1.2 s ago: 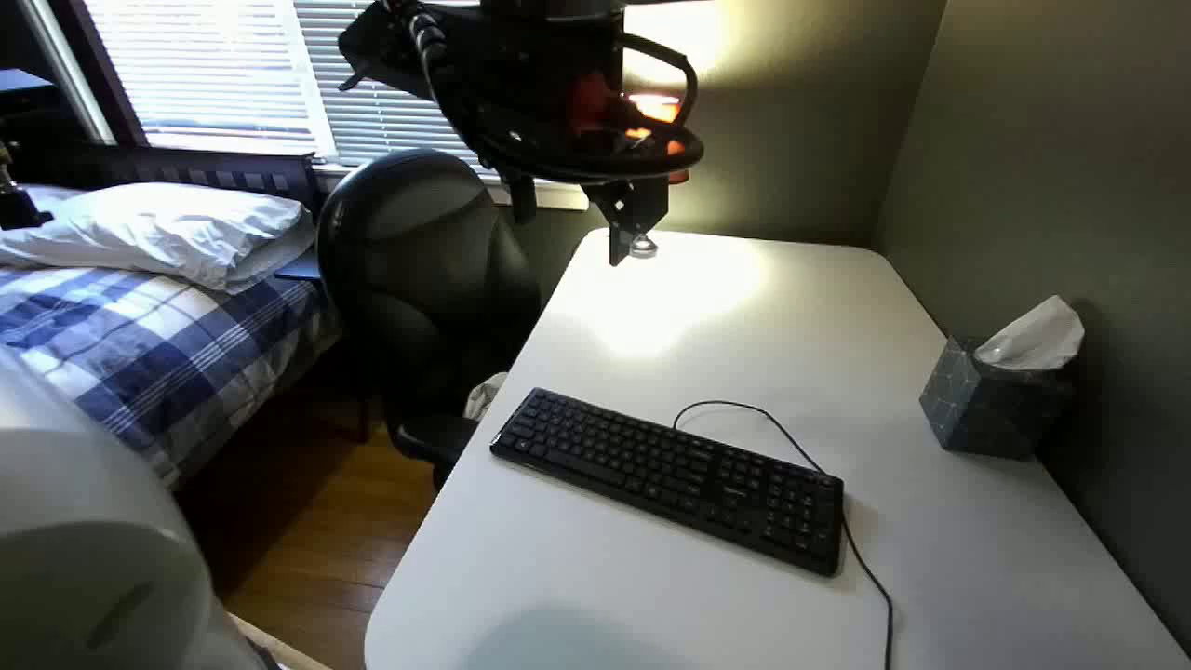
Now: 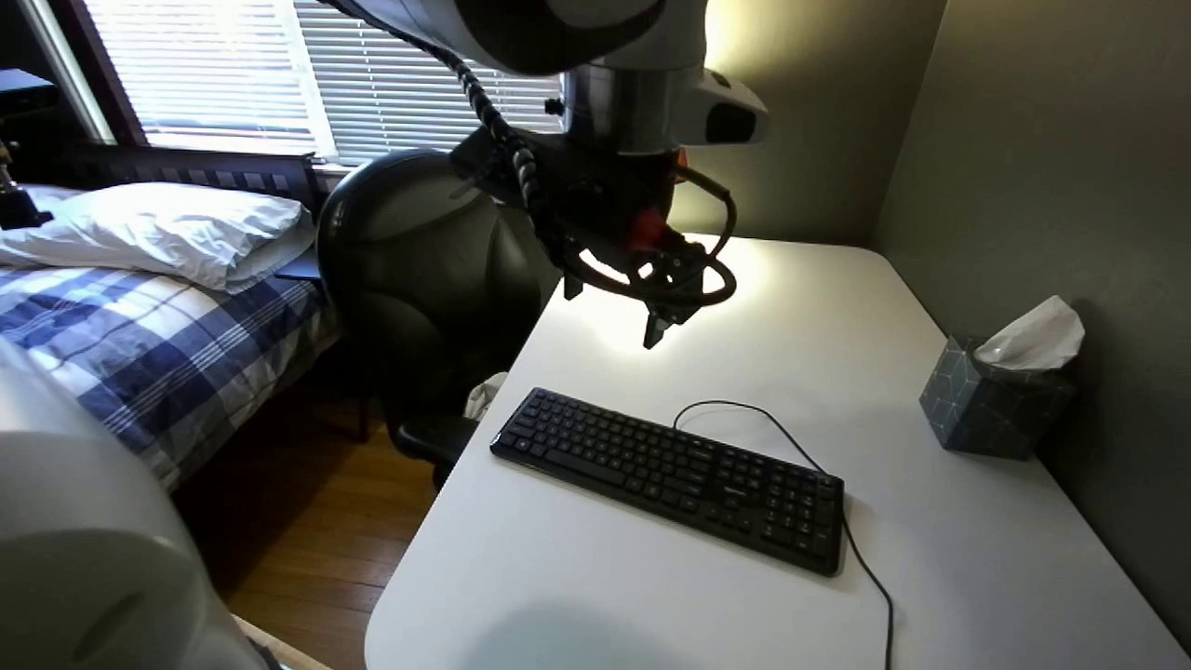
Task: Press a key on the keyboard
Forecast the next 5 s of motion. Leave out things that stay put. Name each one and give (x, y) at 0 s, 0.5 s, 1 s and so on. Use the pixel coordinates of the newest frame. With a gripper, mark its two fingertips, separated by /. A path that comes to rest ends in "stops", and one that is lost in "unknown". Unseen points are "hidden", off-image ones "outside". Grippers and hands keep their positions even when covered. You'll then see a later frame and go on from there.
gripper: (652, 342)/(578, 300) (670, 398)/(606, 353) (672, 444)/(619, 396) (641, 469)/(622, 445) (637, 464)/(636, 463) (639, 471)/(639, 471) (643, 483)/(642, 483) (649, 492)/(649, 492) stops

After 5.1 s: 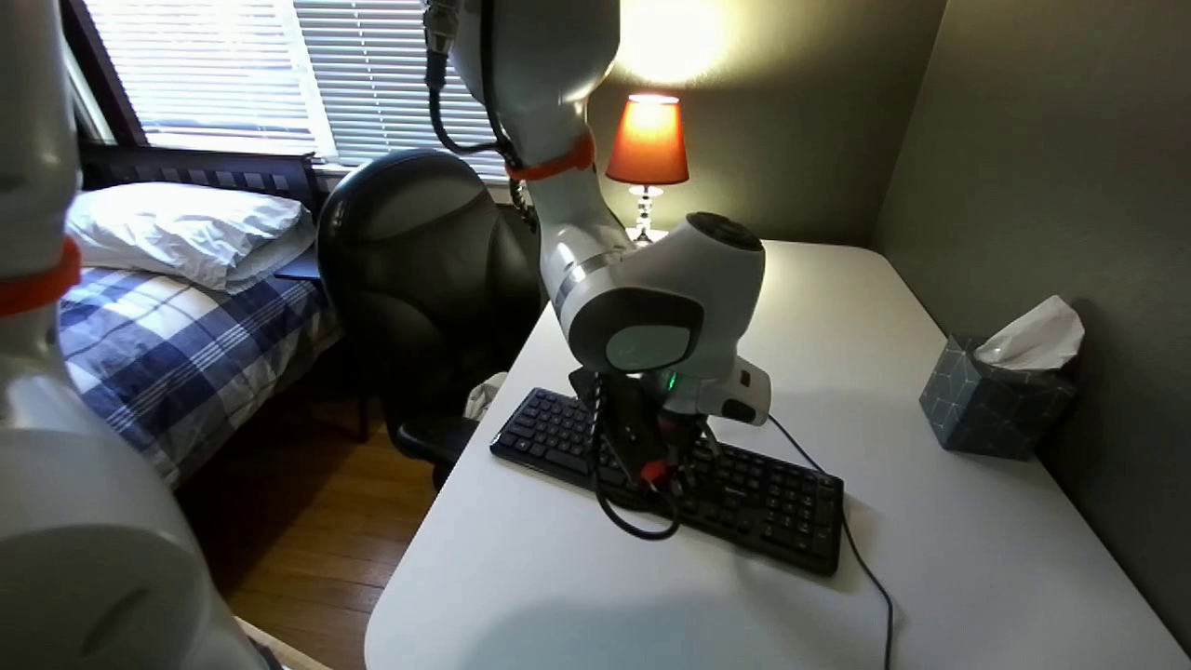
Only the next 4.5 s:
gripper: (648, 493)/(647, 493) (648, 494)/(648, 493) (648, 494)/(648, 493) (649, 494)/(648, 493) (649, 493)/(649, 493) (651, 487)/(650, 486) (654, 478)/(644, 467) (674, 479)/(636, 442) (691, 460)/(639, 419) (703, 445)/(646, 406)

